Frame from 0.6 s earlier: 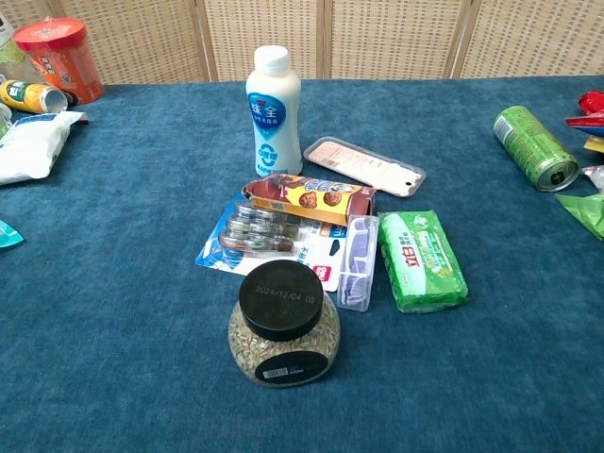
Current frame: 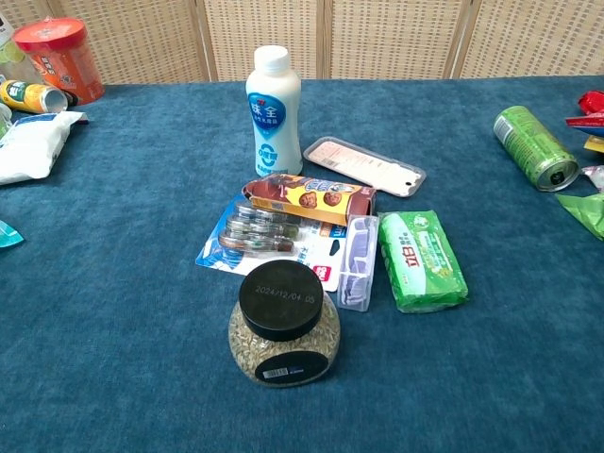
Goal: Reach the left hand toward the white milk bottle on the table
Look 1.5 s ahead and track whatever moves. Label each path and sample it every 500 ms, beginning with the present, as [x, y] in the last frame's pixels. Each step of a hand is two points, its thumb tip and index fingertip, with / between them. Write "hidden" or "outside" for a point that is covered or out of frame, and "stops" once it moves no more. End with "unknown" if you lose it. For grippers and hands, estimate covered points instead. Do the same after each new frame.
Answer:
robot hand: outside [44, 123]/[51, 38] [192, 121]/[183, 58] [277, 125]/[262, 68]

